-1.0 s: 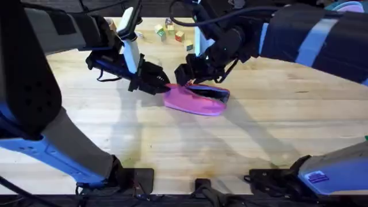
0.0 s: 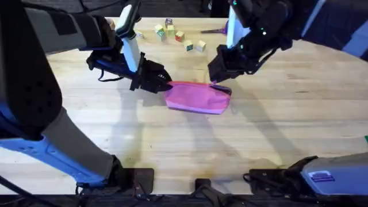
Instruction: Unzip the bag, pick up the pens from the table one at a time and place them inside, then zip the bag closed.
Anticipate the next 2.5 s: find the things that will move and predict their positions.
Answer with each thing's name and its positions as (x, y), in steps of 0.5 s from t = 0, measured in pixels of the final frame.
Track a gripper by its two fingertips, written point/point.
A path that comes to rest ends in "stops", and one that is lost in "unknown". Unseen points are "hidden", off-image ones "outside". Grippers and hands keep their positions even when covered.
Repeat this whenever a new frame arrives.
robot's left gripper: (173, 84)/(173, 84) (173, 84)/(173, 84) (174, 85)/(174, 85) (171, 85)/(171, 85) (172, 75)/(170, 96) (171, 72)/(169, 95)
robot's right gripper: (214, 78)/(214, 78) (238, 78)/(238, 78) (240, 92)/(240, 92) (229, 80)/(253, 86) (229, 69)/(255, 73) (246, 71)/(276, 72)

